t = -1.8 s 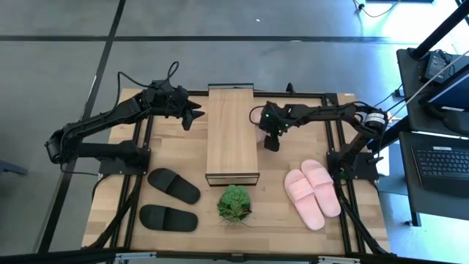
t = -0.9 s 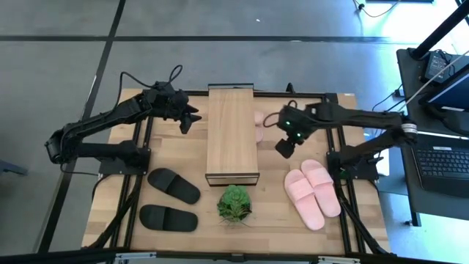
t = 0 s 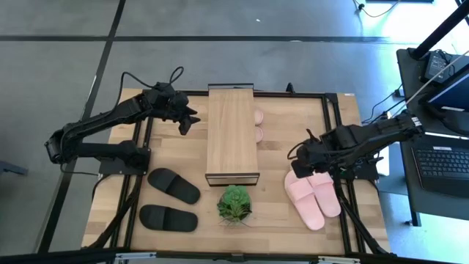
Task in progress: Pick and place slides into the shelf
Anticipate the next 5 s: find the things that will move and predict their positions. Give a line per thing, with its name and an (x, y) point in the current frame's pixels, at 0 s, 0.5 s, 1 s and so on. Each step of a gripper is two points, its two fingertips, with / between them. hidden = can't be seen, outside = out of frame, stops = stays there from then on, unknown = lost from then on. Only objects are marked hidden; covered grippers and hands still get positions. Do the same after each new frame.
pink slide sandal: (321, 188) (321, 188) (321, 188) (321, 187) (320, 185) (312, 170) (302, 152) (291, 133) (293, 130) (292, 148) (280, 154)
pink slide sandal: (304, 199) (304, 199) (304, 199) (304, 199) (303, 199) (299, 199) (295, 199) stops
robot's right gripper: (305, 176)/(316, 173) (311, 181)/(320, 176) (319, 188)/(325, 181) (320, 186)/(323, 178) (319, 179)/(320, 174) (319, 174)/(319, 173) (305, 150)/(305, 149) (292, 120)/(292, 120) (292, 119)/(292, 119) (284, 144)/(284, 143) (269, 151)/(269, 150)

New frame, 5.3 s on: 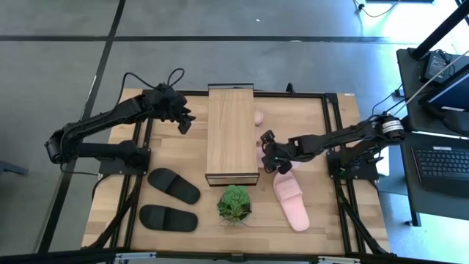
pink slide sandal: (273, 157) (268, 156) (266, 156) (265, 156) (263, 156) stops
robot's right gripper: (264, 151)/(264, 151) (262, 150)/(262, 150) (263, 152)/(261, 149) (263, 153)/(260, 146) (264, 150)/(260, 143) (275, 148)/(276, 139) (282, 148)/(289, 145) (281, 161)/(288, 159) (286, 158)/(293, 156) (283, 157)/(290, 157) (283, 161)/(288, 161)

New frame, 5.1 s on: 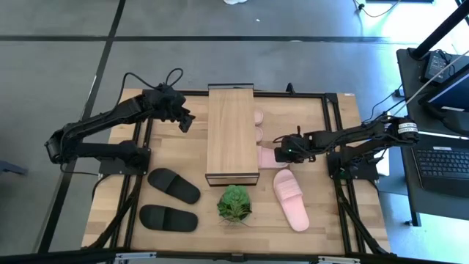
pink slide sandal: (261, 156) (261, 156) (250, 154) (241, 152) (238, 152) (235, 151) (234, 150) stops
robot's right gripper: (284, 160)/(287, 160) (285, 159)/(286, 159) (274, 153)/(274, 153) (264, 153)/(265, 154) (262, 151)/(263, 151) (259, 147)/(260, 147) (259, 149)/(259, 149) (257, 149)/(257, 149) (255, 149)/(257, 149) stops

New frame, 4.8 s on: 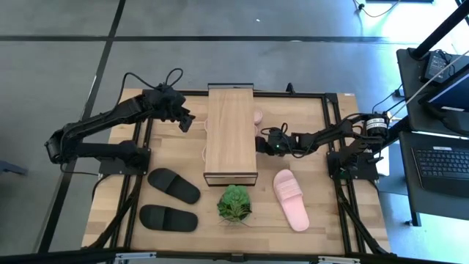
robot's right gripper: (254, 147)/(258, 148) (263, 137)/(268, 137) (264, 115)/(268, 115) (265, 124)/(267, 119) (263, 123)/(264, 118) (262, 121)/(263, 115) (263, 119)/(263, 114) (263, 121)/(264, 116) (261, 120)/(262, 115) (257, 121)/(258, 115) (265, 124)/(267, 119)

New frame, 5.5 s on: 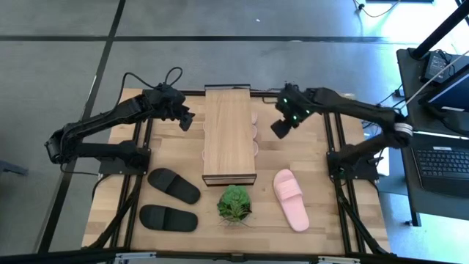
pink slide sandal: (291, 199) (291, 199) (291, 199) (291, 199) (291, 199) (293, 196) (297, 191) (300, 185) (294, 173) (285, 162) (277, 167)
robot's right gripper: (277, 132)/(281, 129) (292, 169)/(297, 165) (305, 195)/(310, 191) (297, 197)/(307, 190) (296, 197)/(305, 188) (293, 197)/(299, 191) (295, 188)/(295, 188) (304, 178)/(304, 177) (294, 157)/(294, 157) (281, 154)/(281, 153) (272, 159)/(272, 158)

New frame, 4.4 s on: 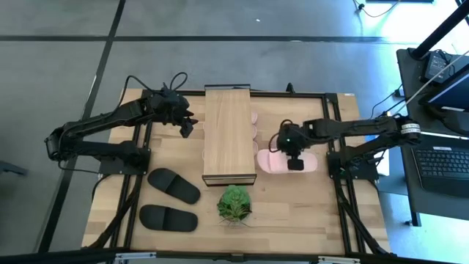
pink slide sandal: (287, 161) (278, 166) (271, 169) stops
robot's right gripper: (284, 153)/(283, 152) (274, 158)/(273, 158) (268, 161)/(268, 160) (268, 163)/(267, 159) (272, 165)/(272, 157) (283, 165)/(288, 158) (291, 155)/(298, 153) (293, 161)/(300, 160) (294, 168)/(302, 167) (293, 169)/(298, 168) (292, 170)/(296, 169)

